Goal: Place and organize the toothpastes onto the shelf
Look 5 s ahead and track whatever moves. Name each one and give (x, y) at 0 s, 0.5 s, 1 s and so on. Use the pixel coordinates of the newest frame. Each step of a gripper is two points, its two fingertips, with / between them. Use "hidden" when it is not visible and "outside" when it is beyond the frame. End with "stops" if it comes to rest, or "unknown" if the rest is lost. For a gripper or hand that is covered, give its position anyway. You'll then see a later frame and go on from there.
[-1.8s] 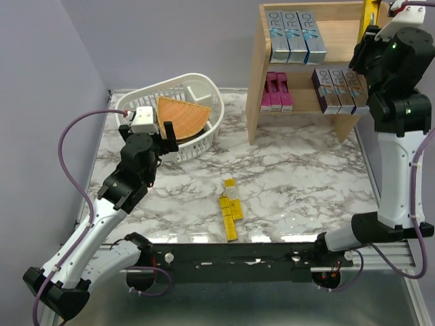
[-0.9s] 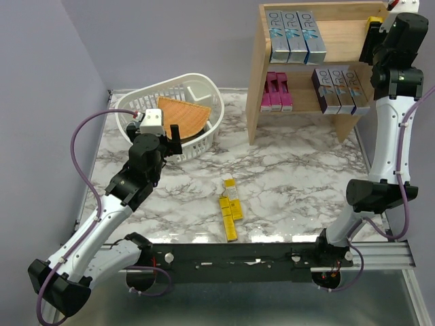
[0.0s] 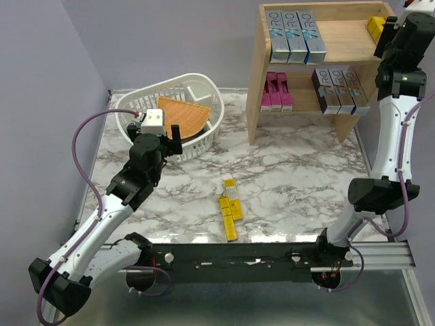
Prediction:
yellow toothpaste box: (233, 199) (233, 199) (233, 199) (233, 199) (233, 199) (233, 199) (233, 199) (233, 199) (233, 200) (233, 191) (236, 174)
robot's left gripper: (149, 133)/(175, 133) (149, 133)/(176, 133) (150, 133)/(176, 133) (151, 133)/(178, 134) (153, 133)/(179, 134) (163, 136)/(188, 136) (204, 166)/(227, 167) (224, 178)/(242, 180) (226, 186)/(236, 187) (228, 180)/(238, 179) (227, 155)/(233, 152)
robot's right gripper: (388, 40)/(405, 42) (382, 40)/(399, 41) (382, 38)/(400, 37) (380, 38)/(398, 37) (360, 30)/(398, 25) (292, 106)/(314, 104) (273, 162)/(290, 163) (271, 163)/(287, 165) (270, 163)/(287, 165) (270, 163)/(286, 164) (262, 164)/(275, 162)

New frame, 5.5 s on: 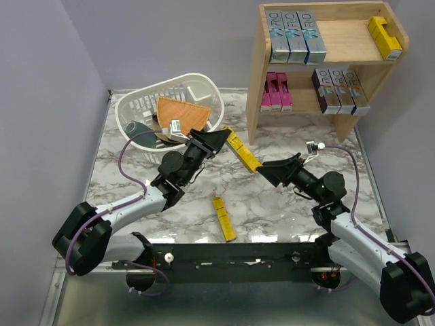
yellow toothpaste box: (242, 149) (247, 146) (251, 148) (258, 140) (290, 106) (328, 66) (366, 26) (366, 35) (368, 37) (370, 39) (371, 39)
robot's left gripper: (226, 132)/(229, 129) (231, 128)/(232, 126) (235, 129)/(236, 127) (222, 130)/(227, 127) (175, 121)/(196, 115) (157, 129)/(184, 128) (155, 132)/(181, 132) stops
robot's right gripper: (258, 167)/(263, 163) (258, 167)/(259, 162) (260, 165)/(260, 162) (266, 160)/(268, 157) (291, 129)/(297, 126) (335, 66)/(347, 66) (358, 45)/(371, 43) (359, 48)/(371, 46) (366, 51)/(380, 50) (369, 53)/(383, 52) (369, 54)/(388, 54)

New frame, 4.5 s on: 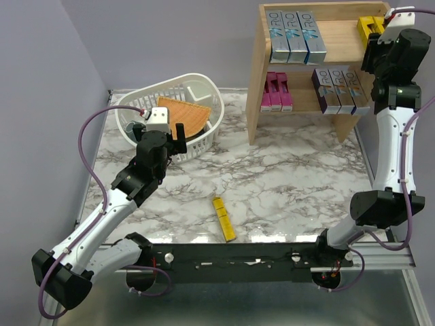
yellow toothpaste box: (224, 219) (224, 219) (224, 219) (224, 219) (224, 219) (224, 219) (224, 219) (224, 219) (224, 219) (221, 220) (220, 188)
robot's left gripper: (153, 133)/(180, 133) (153, 133)/(180, 133) (153, 133)/(180, 133) (153, 133)/(180, 133) (153, 133)/(179, 133) (152, 133)/(178, 133) (160, 137)/(185, 136) (186, 174)/(210, 171) (205, 203)/(225, 200) (211, 203)/(220, 202) (207, 178)/(214, 174)
robot's right gripper: (369, 53)/(383, 52) (369, 54)/(388, 54) (371, 48)/(399, 48) (348, 33)/(372, 31) (341, 34)/(362, 35) (335, 32)/(360, 32) (327, 61)/(353, 53) (265, 138)/(280, 137) (256, 164)/(270, 163) (256, 164)/(270, 162) (247, 171)/(259, 165)

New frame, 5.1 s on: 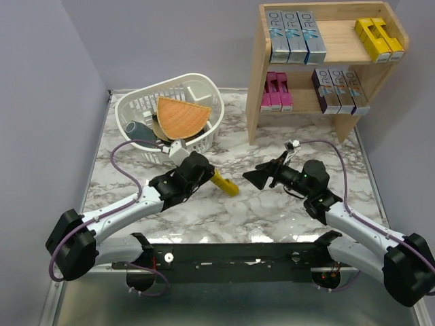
yellow toothpaste box: (220, 179) (224, 174) (226, 179) (228, 181) (226, 179) hidden (215, 178) (216, 184) (218, 187) stops
robot's left gripper: (207, 170)/(213, 166) (211, 152)/(212, 151) (221, 169)/(243, 164) (223, 193)/(244, 193) (223, 194)/(231, 194) (210, 181)/(217, 183) (206, 181)/(212, 184) (205, 186)/(210, 189) (205, 190)/(210, 194) (205, 192)/(210, 196) (196, 176)/(214, 187)
robot's right gripper: (244, 173)/(255, 166) (239, 179)/(250, 168) (251, 169)/(266, 162) (273, 161)/(290, 163) (270, 163)/(287, 165) (250, 172)/(266, 164) (229, 199)/(239, 178) (225, 198)/(236, 176) (225, 196)/(236, 176) (224, 194)/(230, 179) (224, 193)/(228, 185)

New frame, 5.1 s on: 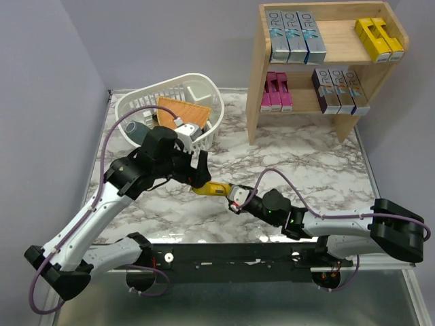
yellow toothpaste box: (215, 189) (216, 178) (217, 167) (217, 167) (219, 167) (221, 166) (225, 162) (237, 148) (275, 91) (332, 37) (352, 30)
robot's left gripper: (189, 167)/(210, 176) (178, 160)/(197, 159) (192, 158)/(207, 159) (209, 163)/(224, 164) (217, 162)/(222, 160) (217, 161)/(220, 158) (225, 158)/(226, 155) (208, 151)/(217, 144) (154, 124)/(179, 123) (154, 133)/(182, 136) (148, 133)/(176, 135)
robot's right gripper: (224, 193)/(228, 184) (223, 182)/(229, 175) (222, 186)/(229, 181) (222, 187)/(228, 181) (224, 187)/(230, 181) (230, 189)/(239, 179) (234, 183)/(241, 175) (241, 170)/(249, 162) (272, 116)/(282, 111) (343, 50)/(358, 48) (343, 56)/(354, 55)

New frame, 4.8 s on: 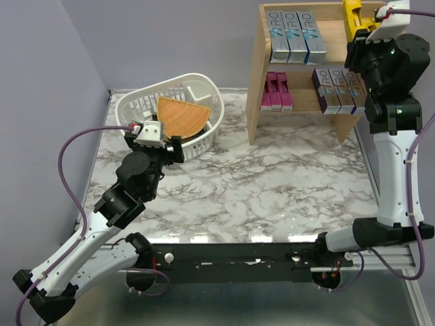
yellow toothpaste box: (355, 22) (347, 43) (354, 43) (357, 44) (358, 44) (358, 44) (360, 43) stops
robot's left gripper: (151, 133)/(179, 136) (147, 133)/(175, 135) (148, 133)/(176, 135) (147, 133)/(175, 134) (147, 132)/(175, 134) (147, 132)/(175, 134) (149, 132)/(177, 134) (150, 132)/(177, 134) (150, 132)/(178, 134) (148, 132)/(176, 134) (114, 138)/(142, 132)
robot's right gripper: (349, 43)/(362, 41) (345, 57)/(356, 57) (350, 57)/(362, 57) (353, 57)/(371, 56) (355, 41)/(378, 38) (343, 40)/(363, 34) (348, 45)/(365, 40) (351, 42)/(366, 37) (351, 42)/(374, 35) (343, 39)/(377, 27) (364, 89)/(404, 87)

